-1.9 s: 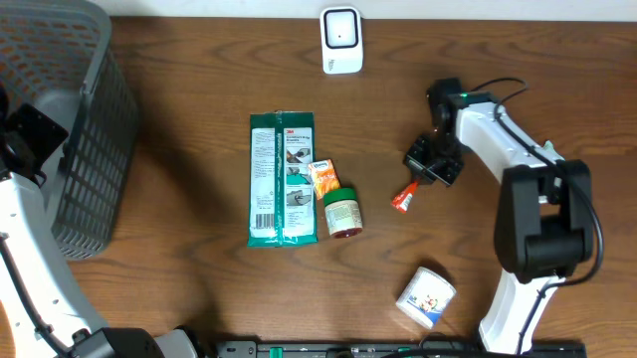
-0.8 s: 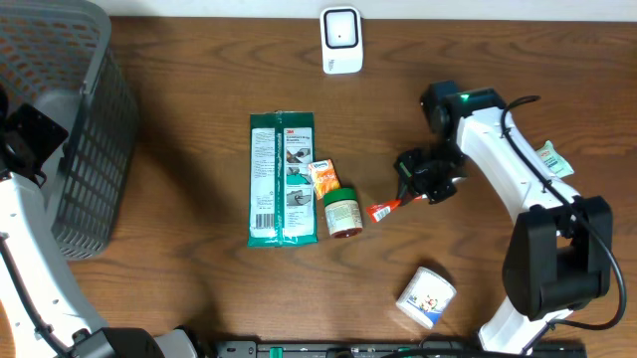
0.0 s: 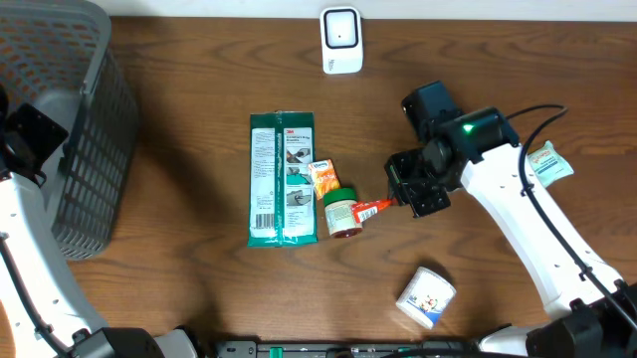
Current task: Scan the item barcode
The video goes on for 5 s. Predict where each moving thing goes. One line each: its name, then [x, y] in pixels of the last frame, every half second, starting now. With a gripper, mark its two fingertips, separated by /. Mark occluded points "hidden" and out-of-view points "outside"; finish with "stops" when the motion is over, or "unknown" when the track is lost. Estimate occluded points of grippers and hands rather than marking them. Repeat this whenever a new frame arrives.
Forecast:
red stick sachet: [394, 201] [395, 201] [399, 200] [407, 198] [416, 196] [424, 194] [436, 190] [441, 184] [437, 177] [425, 165] [421, 193]
robot's right gripper: [392, 201]/[392, 201] [396, 200]/[396, 200] [398, 199]/[398, 199] [407, 197]/[407, 197] [418, 195]/[418, 195] [428, 193]/[428, 193] [441, 188]/[441, 188] [444, 180]/[444, 180] [440, 171]/[440, 171] [426, 164]/[426, 164] [416, 192]/[418, 194]

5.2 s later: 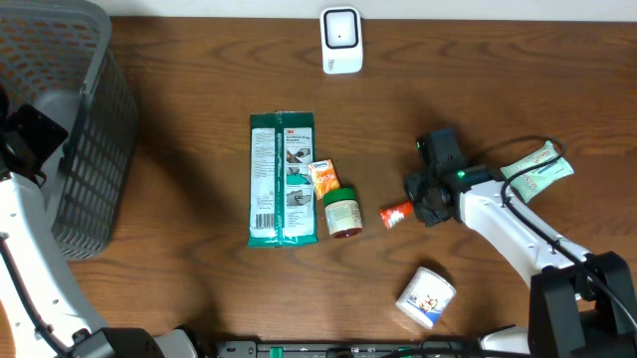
red stick sachet: [419, 204] [435, 201] [458, 206] [456, 204] [448, 196] [440, 188] stops
robot's left gripper: outside/[40, 134] outside/[40, 134] outside/[40, 134] outside/[40, 134] outside/[40, 134] outside/[40, 134] outside/[40, 134] outside/[40, 134] outside/[40, 134] outside/[40, 134] [91, 147]/[114, 113]
robot's right gripper: [410, 187]/[419, 209] [424, 173]/[435, 201] [442, 170]/[462, 212] [435, 170]/[457, 207] [436, 179]/[437, 181] [436, 182]/[436, 182] stops

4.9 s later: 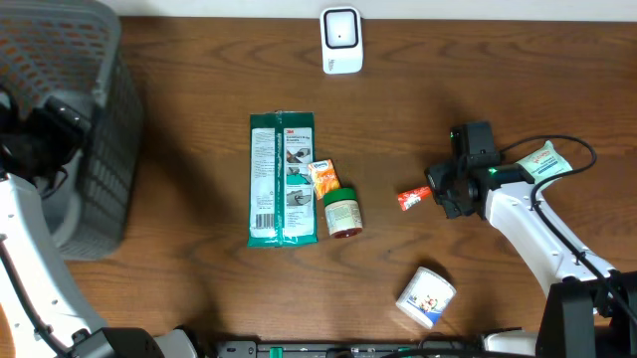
red stick sachet: [436, 188] [435, 185] [435, 184] [435, 184] [435, 184] [435, 184] [420, 175] [398, 168] [393, 160] [389, 156] [386, 149]
gray plastic basket: [64, 129] [80, 132] [80, 132] [80, 132] [77, 133] [67, 137] stops
robot's left gripper: [64, 161]/[93, 118] [110, 126]/[140, 96] [116, 105]/[117, 104] [187, 192]/[188, 192] [142, 162]/[144, 161] [111, 142]/[113, 141] [208, 114]/[215, 112] [296, 140]/[311, 142] [343, 153]/[362, 165] [352, 159]/[371, 172] [361, 162]/[376, 173]
robot's right gripper: [435, 186]/[435, 187] [434, 184]/[434, 184] [434, 183]/[434, 183] [434, 182]/[434, 182] [434, 182]/[434, 182] [434, 182]/[434, 182] [415, 172]/[415, 172] [398, 164]/[398, 164] [393, 156]/[393, 156] [386, 155]/[386, 155] [380, 150]/[380, 150]

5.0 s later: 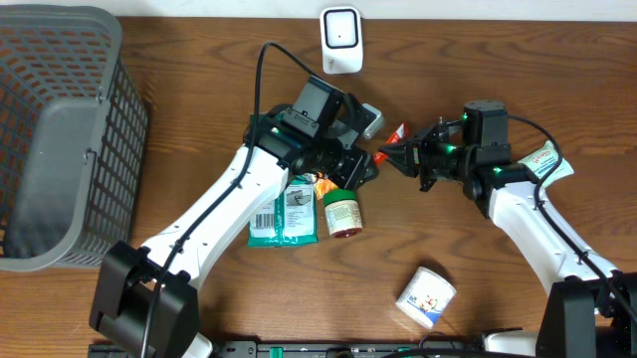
red stick sachet: [386, 149] [383, 149] [381, 158] [376, 157] [373, 157] [373, 157] [378, 155] [384, 154] [391, 151] [402, 146] [403, 127]
robot's left gripper: [361, 162]/[376, 173] [369, 166]/[374, 170] [371, 169]/[372, 170] [339, 172]/[341, 174] [338, 169]/[340, 170] [358, 167]/[359, 168] [362, 167]/[363, 168] [363, 166]/[363, 167] [346, 142]/[361, 161] [292, 101]/[318, 111] [150, 89]/[200, 83]
robot's right gripper: [380, 150]/[380, 150] [377, 150]/[377, 150] [375, 127]/[380, 164] [377, 138]/[395, 159] [409, 137]/[436, 139] [430, 137]/[439, 128] [402, 148]/[407, 134] [396, 145]/[397, 143] [396, 144]/[396, 144] [402, 139]/[402, 139] [418, 130]/[418, 130]

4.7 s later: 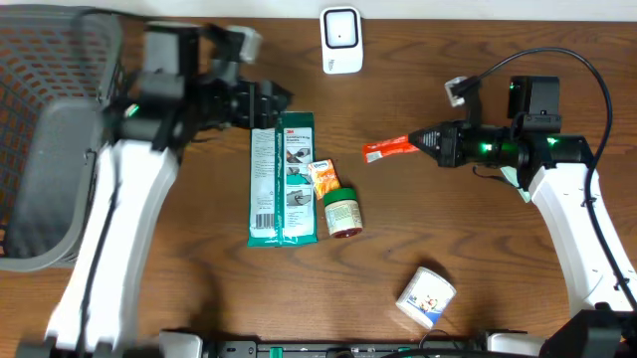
red stick sachet: [406, 144] [400, 116] [394, 88] [374, 49] [366, 35] [356, 35] [355, 36] [353, 37] [353, 37] [407, 78] [460, 119]
robot's left gripper: [245, 88]/[281, 93] [118, 92]/[171, 81] [97, 104]/[160, 88] stops
robot's right gripper: [413, 137]/[413, 137] [418, 113]/[418, 113] [394, 84]/[394, 84] [376, 44]/[376, 44] [365, 29]/[365, 29] [353, 24]/[353, 24] [359, 25]/[359, 25] [354, 40]/[354, 40] [354, 38]/[354, 38] [358, 21]/[358, 21] [449, 102]/[449, 102]

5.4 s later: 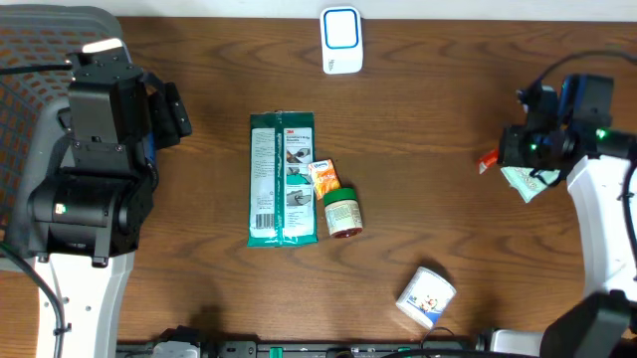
red stick sachet: [503, 152] [508, 179] [530, 200] [527, 200] [527, 200] hidden [527, 200] stops
green-lidded jar: [342, 213] [342, 213] [342, 213] [342, 213] [342, 213] [342, 213] [345, 212] [355, 210] [365, 206] [375, 203] [387, 199]
robot's right gripper: [504, 147]/[504, 147] [520, 183]/[520, 183] [540, 194]/[560, 215] [545, 172]/[578, 206] [512, 173]/[524, 181] [405, 164]/[431, 163] [336, 208]/[361, 199] [352, 215]/[375, 207] [357, 207]/[385, 196] [368, 202]/[400, 190] [377, 197]/[408, 189]

